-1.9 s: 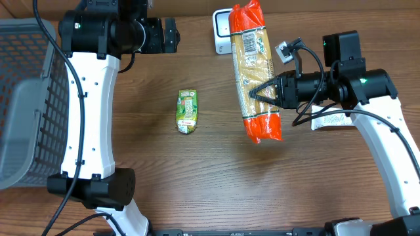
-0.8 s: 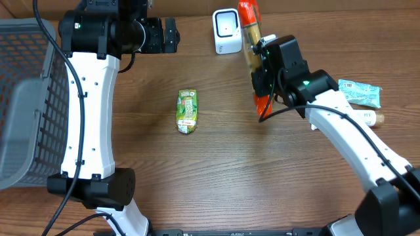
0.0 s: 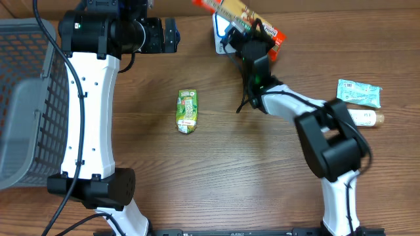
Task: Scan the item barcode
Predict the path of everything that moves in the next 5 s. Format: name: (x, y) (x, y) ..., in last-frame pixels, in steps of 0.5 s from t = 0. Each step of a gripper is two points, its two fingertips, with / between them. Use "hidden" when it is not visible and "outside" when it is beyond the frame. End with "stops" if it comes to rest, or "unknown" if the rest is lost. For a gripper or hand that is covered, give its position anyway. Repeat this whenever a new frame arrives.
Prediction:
spaghetti pack with orange ends: (241, 19) (248, 26) (255, 23) (263, 23) (289, 28) (360, 53) (340, 66) (327, 75) stops
small green packet: (187, 111) (187, 111) (187, 111) (187, 111) (187, 111) (187, 111) (187, 111) (187, 111) (187, 111) (190, 113) (210, 119)
robot's right gripper: (256, 26)/(258, 23) (266, 28)/(267, 25) (271, 24)/(272, 21) (272, 23)/(273, 21) (293, 31)/(296, 29) (342, 81)/(344, 84) (328, 79)/(351, 101) (247, 57)/(276, 66) (181, 106)/(203, 104) (195, 118)/(200, 118) (240, 116)/(248, 117)

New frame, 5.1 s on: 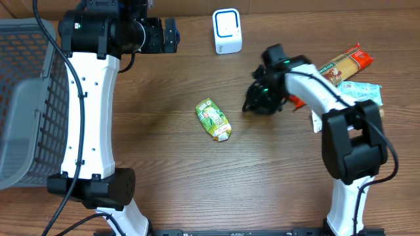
small green packet: (214, 120) (214, 120) (213, 121) (215, 122) (219, 118) (240, 87) (260, 56) (254, 46) (244, 21) (240, 9) (241, 12)
robot's right gripper: (246, 112)/(257, 113) (218, 130)/(237, 112) (215, 144)/(231, 119) (226, 128)/(230, 124) (222, 134)/(223, 134) (249, 95)/(249, 95) (261, 76)/(261, 75) (258, 72)/(258, 72) (248, 36)/(250, 35) (251, 12)/(252, 11) (252, 27)/(253, 26)

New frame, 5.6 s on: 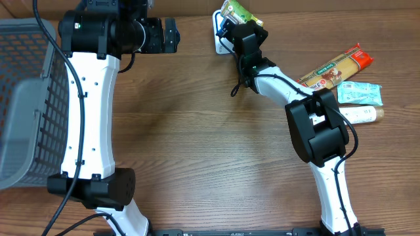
small green packet: (241, 14) (240, 12) (242, 8) (300, 37) (355, 70) (342, 84) (332, 96) stops
robot's right gripper: (254, 25)/(254, 24) (252, 20)/(252, 19) (264, 25)/(264, 24) (314, 50)/(315, 50) (342, 93)/(343, 94) (336, 81)/(358, 100) (354, 87)/(388, 109) (372, 85)/(419, 96) (329, 106)/(371, 103) (308, 133)/(344, 129) (304, 136)/(339, 131)

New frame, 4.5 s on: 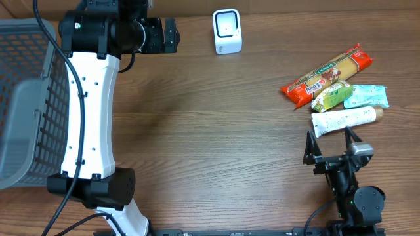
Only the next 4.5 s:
robot's left gripper: (139, 40)/(176, 37) (139, 40)/(176, 37) (139, 40)/(176, 37) (137, 42)/(174, 39) (129, 61)/(167, 64) (121, 120)/(157, 123) (127, 136)/(162, 143) stops

